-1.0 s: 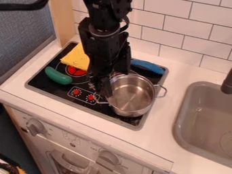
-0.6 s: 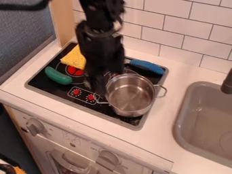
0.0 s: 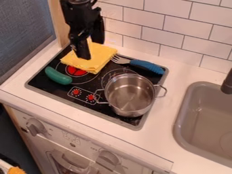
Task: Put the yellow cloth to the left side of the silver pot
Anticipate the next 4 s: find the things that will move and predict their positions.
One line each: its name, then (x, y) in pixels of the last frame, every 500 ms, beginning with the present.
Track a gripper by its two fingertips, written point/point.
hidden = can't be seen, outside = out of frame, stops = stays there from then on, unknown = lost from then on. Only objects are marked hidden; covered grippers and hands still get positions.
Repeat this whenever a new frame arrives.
yellow cloth: (90, 57) (90, 57) (90, 57) (90, 58) (90, 61) (95, 73) (100, 83) (102, 87) (103, 88)
silver pot: (130, 95) (130, 95) (130, 95) (130, 95) (130, 95) (133, 97) (137, 100) (144, 104) (146, 105)
blue-handled fork: (140, 64) (140, 64) (140, 64) (140, 64) (140, 65) (148, 71) (154, 75) (156, 77) (156, 77)
black robot gripper: (86, 59)/(100, 43) (80, 56)/(92, 42) (80, 60)/(91, 48) (82, 62)/(92, 50) (83, 66)/(93, 54) (90, 81)/(101, 67) (95, 91)/(106, 76) (95, 94)/(107, 78) (93, 80)/(105, 63)

